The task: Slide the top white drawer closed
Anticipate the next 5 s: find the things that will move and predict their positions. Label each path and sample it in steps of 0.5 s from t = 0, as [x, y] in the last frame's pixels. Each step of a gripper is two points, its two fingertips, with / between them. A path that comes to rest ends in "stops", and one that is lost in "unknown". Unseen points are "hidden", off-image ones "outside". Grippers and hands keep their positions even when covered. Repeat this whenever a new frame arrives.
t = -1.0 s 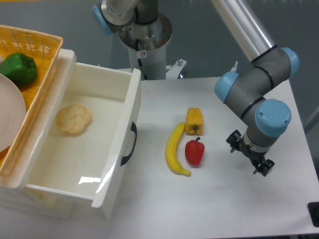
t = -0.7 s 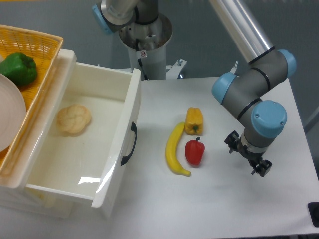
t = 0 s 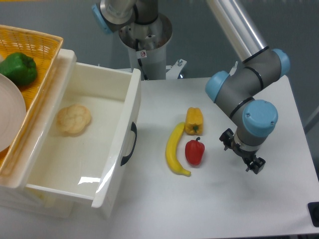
top white drawer: [85, 134] [85, 134] [85, 134] [85, 134] [85, 134] [85, 134] [82, 134] [75, 132] [68, 131] [57, 128] [47, 127]
gripper: [248, 168]/[228, 148] [234, 168]/[216, 155] [204, 164]/[200, 162] [181, 165]/[176, 163] [151, 151]/[147, 148] [143, 148]/[139, 145] [139, 146]/[135, 144] [131, 145]/[126, 142] [124, 143]/[119, 140] [114, 140]/[108, 136] [101, 138]/[95, 134]

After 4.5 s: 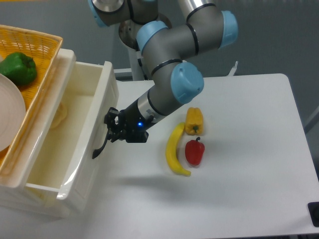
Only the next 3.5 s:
top white drawer: [57, 128] [47, 127] [36, 125] [29, 124] [23, 125] stops
gripper: [114, 140]/[108, 136] [101, 138]/[95, 134] [91, 137]/[86, 133] [84, 136]/[78, 132] [79, 139]/[73, 135] [91, 144]/[79, 136] [141, 146]/[124, 138] [194, 138]/[166, 130]

